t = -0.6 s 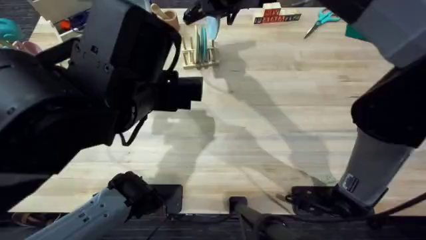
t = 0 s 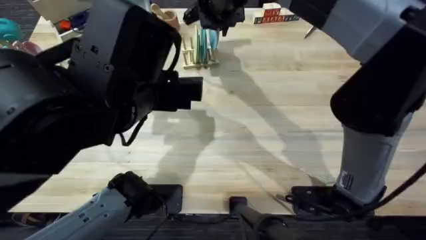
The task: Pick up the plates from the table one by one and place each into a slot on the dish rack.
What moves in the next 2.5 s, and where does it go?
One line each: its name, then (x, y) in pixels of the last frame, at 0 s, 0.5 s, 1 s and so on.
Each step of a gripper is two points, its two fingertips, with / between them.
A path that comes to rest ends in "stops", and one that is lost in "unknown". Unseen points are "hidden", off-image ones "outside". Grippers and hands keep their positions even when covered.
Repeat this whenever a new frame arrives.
robot's right gripper: (218, 26)/(218, 26) (218, 26)/(218, 26) (217, 29)/(218, 29) (217, 37)/(217, 37) (214, 37)/(220, 36) (214, 23)/(234, 20)

